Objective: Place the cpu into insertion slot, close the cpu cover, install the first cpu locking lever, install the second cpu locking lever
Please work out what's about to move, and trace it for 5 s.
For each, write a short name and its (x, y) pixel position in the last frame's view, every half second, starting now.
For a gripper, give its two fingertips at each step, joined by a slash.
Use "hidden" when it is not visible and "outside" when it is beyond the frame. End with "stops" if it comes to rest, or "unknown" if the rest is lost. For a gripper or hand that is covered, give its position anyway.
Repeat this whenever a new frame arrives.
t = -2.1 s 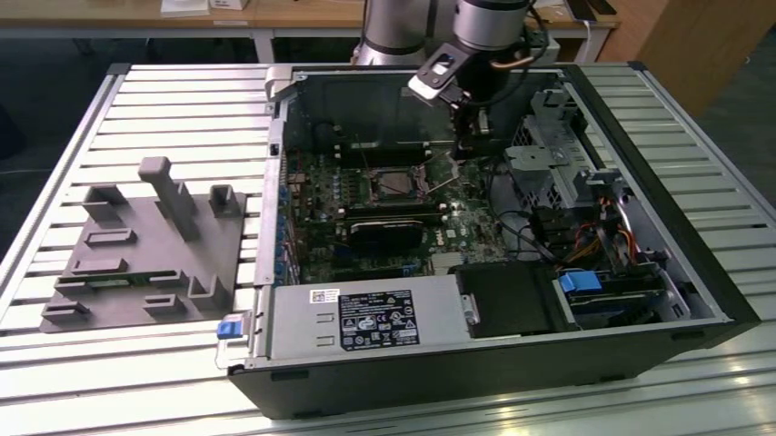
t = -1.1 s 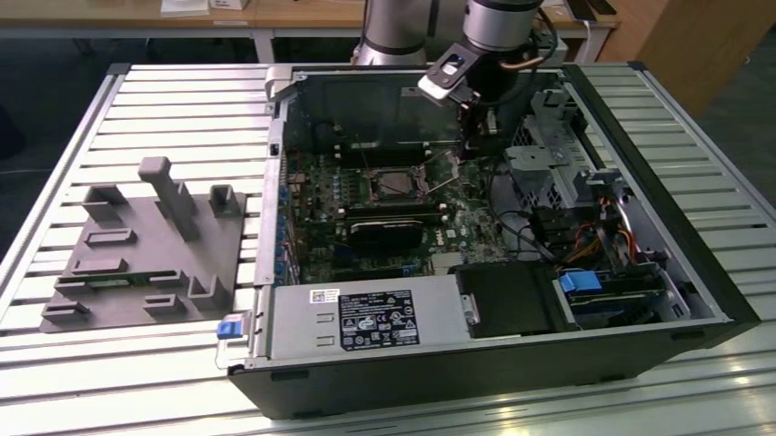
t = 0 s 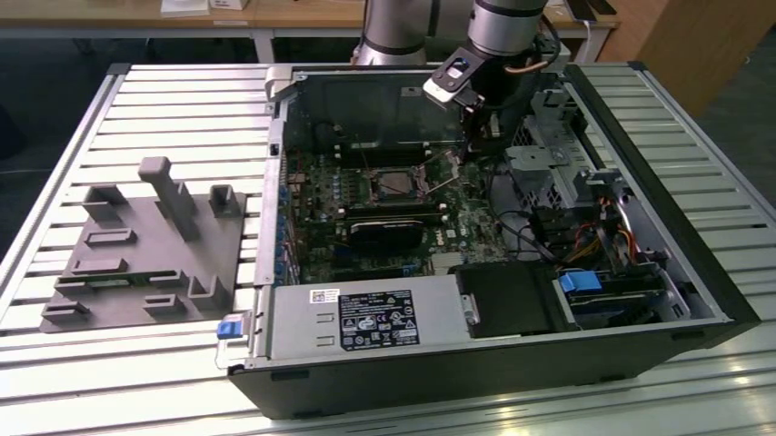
gripper: (467, 167)/(467, 166) (467, 168)/(467, 168) (467, 169)/(467, 169) (464, 170)/(464, 169) (459, 170)/(459, 170) (456, 170)/(456, 170) (454, 170)/(454, 170) (453, 170)/(453, 170) stops

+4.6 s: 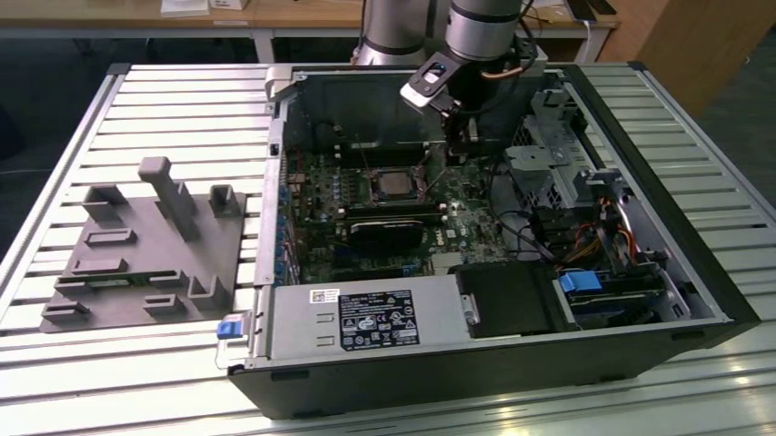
gripper: (449, 170)/(449, 170) (447, 171)/(446, 170) (444, 171)/(444, 171) (442, 171)/(442, 171) (440, 171)/(440, 171) (437, 172)/(437, 171) (435, 172)/(435, 172) (432, 173)/(432, 173) (430, 173)/(430, 173) (427, 174)/(427, 174) (424, 175)/(424, 175)

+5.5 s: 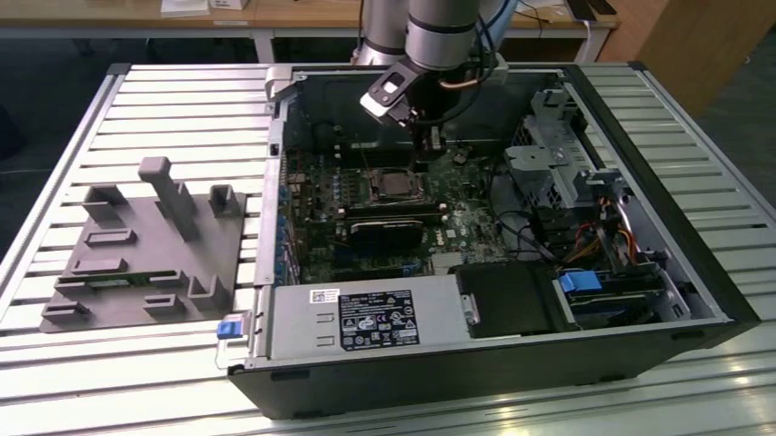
metal cpu locking lever: (420, 177) (417, 177) (416, 178) (414, 179) (411, 181) (409, 183) (406, 185) stops
gripper: (419, 177)/(419, 177) (413, 179)/(413, 179) (410, 181)/(410, 180) (408, 181)/(408, 181) (404, 183)/(404, 182) (397, 184)/(397, 184) (390, 186)/(390, 185) (386, 186)/(386, 186) stops

